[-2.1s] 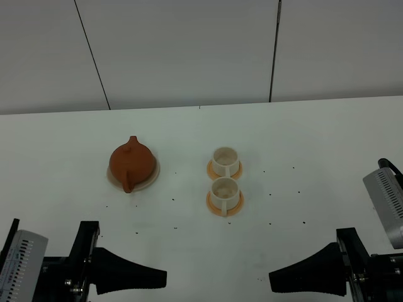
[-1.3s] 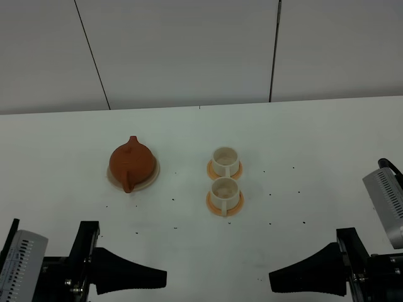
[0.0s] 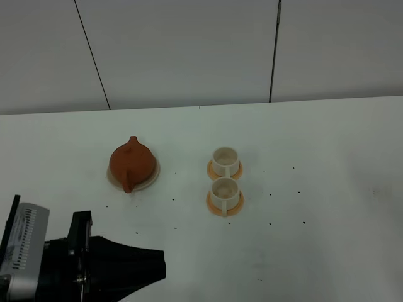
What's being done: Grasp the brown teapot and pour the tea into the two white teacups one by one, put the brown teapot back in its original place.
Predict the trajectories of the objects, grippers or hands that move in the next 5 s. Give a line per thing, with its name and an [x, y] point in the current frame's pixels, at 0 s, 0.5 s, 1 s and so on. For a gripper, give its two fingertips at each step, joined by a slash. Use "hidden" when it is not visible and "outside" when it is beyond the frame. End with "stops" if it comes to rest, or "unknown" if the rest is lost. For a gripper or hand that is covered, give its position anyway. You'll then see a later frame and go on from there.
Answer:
left gripper: [164, 259]/[165, 270] [162, 243]/[164, 255] [162, 243]/[164, 255] [163, 244]/[164, 256] [163, 245]/[164, 258] [163, 246]/[165, 259] [163, 246]/[165, 259] [144, 214]/[148, 225] [112, 160]/[119, 167] [73, 156]/[82, 158] [55, 162]/[70, 157]

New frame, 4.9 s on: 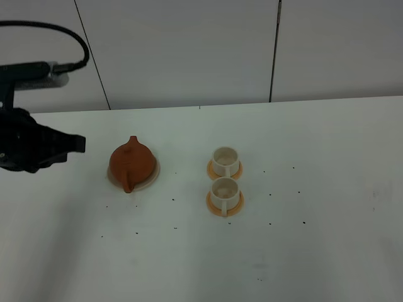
left gripper: [50, 164]/[66, 158] [78, 152]/[89, 150] [87, 148]/[101, 148] [96, 146]/[113, 148] [106, 163]/[124, 163] [111, 172]/[128, 172] [112, 176]/[129, 176] [113, 181]/[130, 181] [117, 186]/[134, 186] [115, 184]/[132, 183] [115, 181]/[132, 181]

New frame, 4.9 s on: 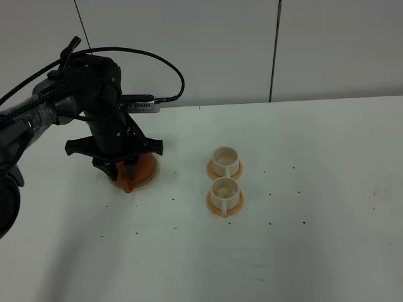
brown teapot: [132, 164] [132, 164] [132, 164] [132, 164] [132, 163] [132, 163] [133, 162] [133, 162] [133, 159] [137, 149] [140, 139]
left gripper: [115, 181]/[132, 180] [116, 185]/[133, 184] [115, 184]/[133, 184] [115, 183]/[132, 183] [117, 182]/[133, 182] [119, 182]/[132, 182] [121, 182]/[130, 182] [121, 182]/[130, 182] [120, 179]/[129, 179] [120, 167]/[127, 168] [120, 155]/[125, 157]

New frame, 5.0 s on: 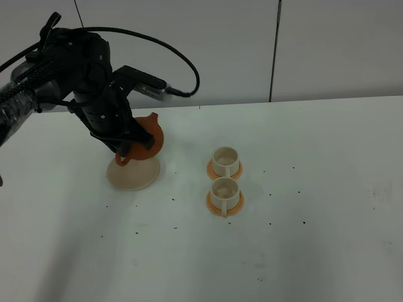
brown teapot: [140, 138] [151, 147] [162, 155] [170, 147] [181, 137] [195, 135] [184, 134] [190, 136] [188, 135] [183, 135] [188, 134]
left gripper: [120, 154]/[125, 156] [124, 157]/[126, 160] [129, 159]/[127, 164] [134, 151]/[131, 158] [145, 142]/[142, 148] [162, 138]/[159, 146] [153, 137]/[150, 145] [158, 139]/[155, 147] [156, 138]/[153, 147] [151, 137]/[147, 145] [156, 137]/[152, 145]

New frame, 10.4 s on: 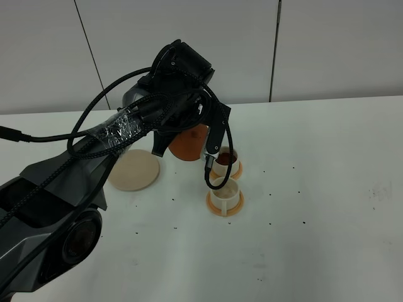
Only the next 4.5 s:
brown teapot: [190, 138] [192, 138] [195, 138] [203, 139] [204, 129] [206, 125] [207, 124] [208, 122] [186, 146] [171, 159]
left gripper: [164, 143]/[160, 152] [165, 142]/[161, 151] [169, 144]/[166, 154] [178, 146]/[175, 155] [180, 139]/[178, 148] [183, 136]/[181, 144] [183, 134]/[181, 142] [183, 132]/[180, 140] [157, 153]/[154, 161] [139, 164]/[136, 172]

